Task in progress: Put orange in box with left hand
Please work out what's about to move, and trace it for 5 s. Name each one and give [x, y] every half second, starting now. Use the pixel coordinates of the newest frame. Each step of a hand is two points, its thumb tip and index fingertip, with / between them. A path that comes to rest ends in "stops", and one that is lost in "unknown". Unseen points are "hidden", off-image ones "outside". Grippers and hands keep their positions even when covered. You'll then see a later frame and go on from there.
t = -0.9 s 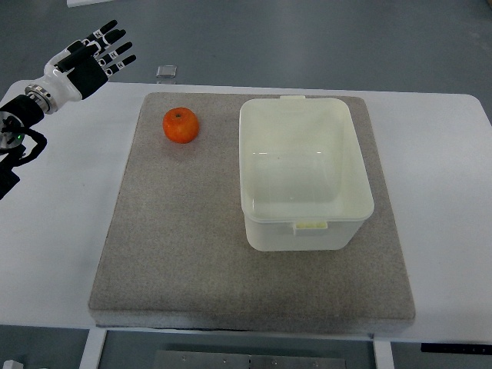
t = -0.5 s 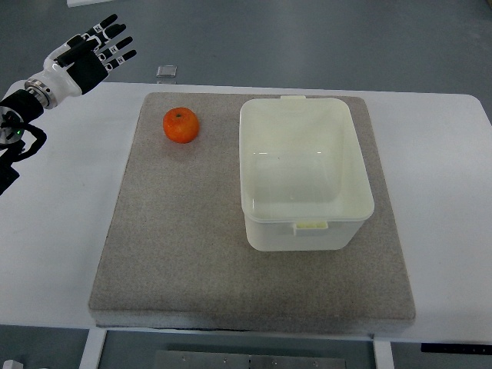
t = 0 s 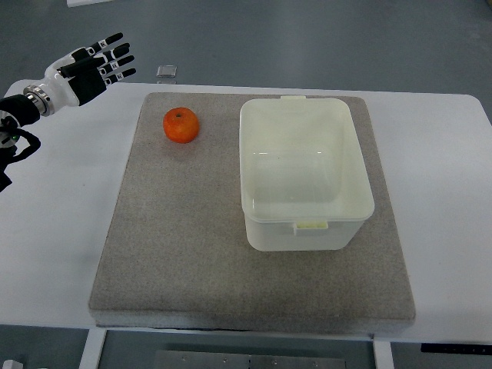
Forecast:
orange: [181, 125] [181, 125] [181, 125] [181, 125] [181, 126] [182, 126] [183, 105] [211, 69] [280, 117] [290, 160] [289, 181]
left robot hand: [104, 60]/[121, 35] [143, 88]/[152, 48] [167, 114]/[175, 66] [171, 138]/[190, 91] [173, 145]/[197, 99] [176, 145]/[197, 108] [176, 125]/[199, 92] [200, 93]/[234, 54] [260, 140]/[307, 108] [271, 177]/[315, 153] [272, 147]/[310, 107]

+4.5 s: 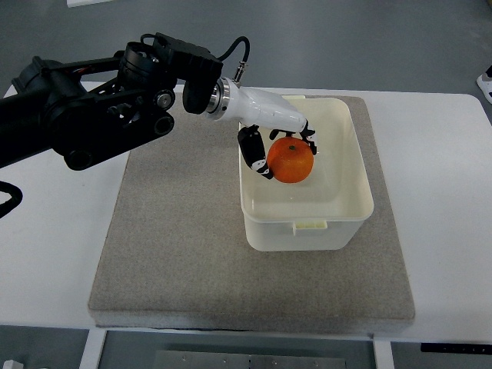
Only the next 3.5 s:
orange: [290, 160] [289, 181] [288, 202] [287, 223] stops
left robot hand: [271, 178]/[315, 153] [272, 147]/[310, 106] [272, 116]/[304, 60] [273, 85]/[299, 13] [190, 63]/[216, 7] [118, 47]/[143, 6] [99, 50]/[126, 14] [92, 48]/[119, 15]

